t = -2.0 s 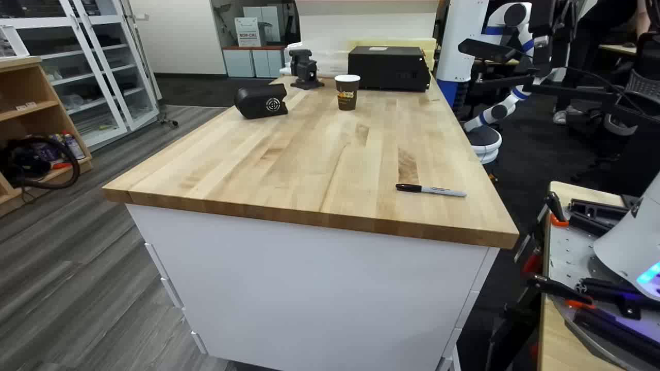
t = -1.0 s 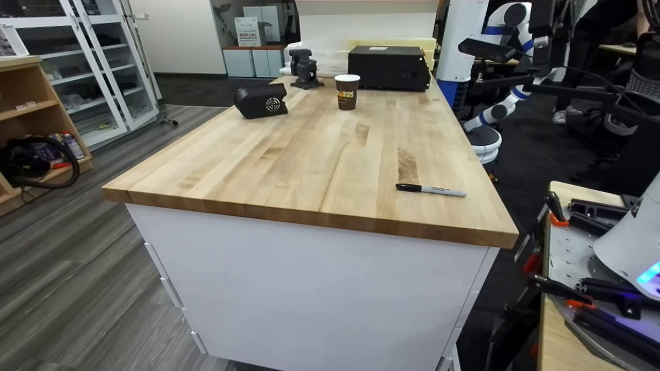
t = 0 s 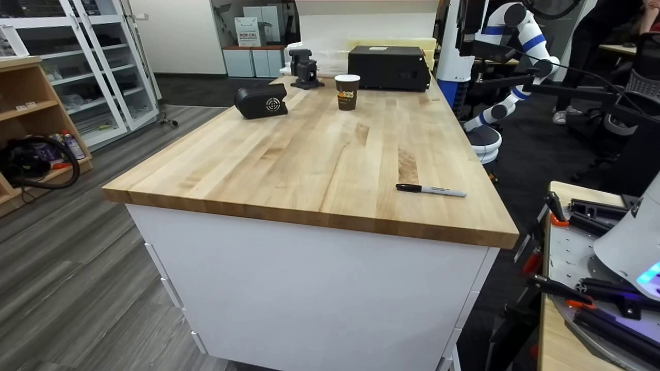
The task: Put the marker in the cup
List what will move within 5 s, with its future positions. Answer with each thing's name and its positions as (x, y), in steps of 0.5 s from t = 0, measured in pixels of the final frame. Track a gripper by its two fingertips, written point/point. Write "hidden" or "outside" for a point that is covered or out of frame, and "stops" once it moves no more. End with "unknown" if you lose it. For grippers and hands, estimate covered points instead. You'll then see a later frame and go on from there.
gripper: (461, 48)/(465, 55) (441, 63)/(452, 65) (437, 76)/(449, 78) (415, 108)/(435, 107) (407, 147)/(427, 149) (400, 171)/(410, 182) (404, 171)/(410, 188) (406, 179)/(409, 189) (407, 183)/(408, 186) stops

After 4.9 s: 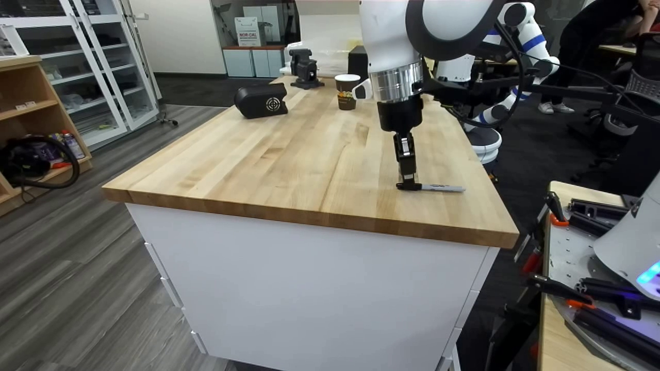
grey marker with black cap: (430, 188) (433, 188) (447, 172) (452, 141) (444, 116) (434, 94) (426, 83) (405, 69) (396, 56) (392, 44) (387, 32)
gripper: (408, 184)/(409, 187) (409, 185)/(409, 188) (422, 174)/(423, 176) (430, 140)/(431, 143) (418, 105)/(417, 108) (413, 84)/(412, 86) (409, 79)/(408, 82) (391, 55)/(389, 59) (387, 40)/(383, 42) (388, 40)/(385, 42) (379, 16)/(376, 19)

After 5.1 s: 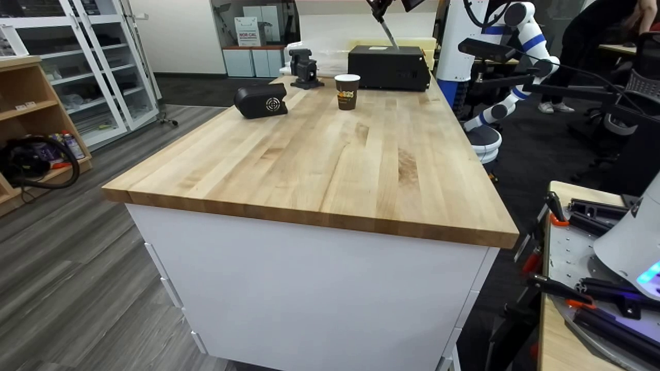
grey marker with black cap: (387, 31) (378, 32) (367, 21) (357, 24) (345, 32) (341, 36) (338, 40) (335, 45) (334, 51) (336, 56) (342, 59)
gripper: (379, 13)/(376, 15) (370, 16)/(366, 18) (358, 1)/(355, 2) (352, 6)/(348, 7) (340, 14)/(337, 15) (332, 21)/(329, 22) (331, 24)/(328, 25) (329, 25)/(326, 26) (328, 29)/(325, 31) (330, 39)/(326, 40) (337, 41)/(334, 42)

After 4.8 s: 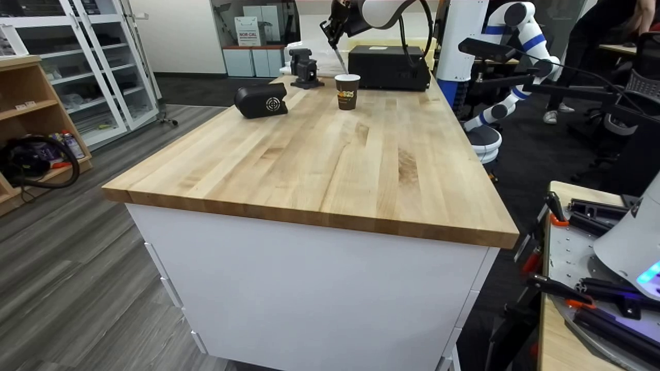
grey marker with black cap: (340, 59) (345, 60) (350, 62) (352, 64) (352, 63) (350, 63) (346, 83) stops
gripper: (334, 41)/(330, 43) (339, 41)/(336, 42) (343, 42)/(340, 44) (346, 43)/(343, 45) (344, 43)/(341, 45) (344, 42)/(341, 44) (344, 47)/(337, 50) (343, 39)/(327, 47) (338, 32)/(317, 42) (335, 36)/(315, 48) (363, 26)/(343, 38)

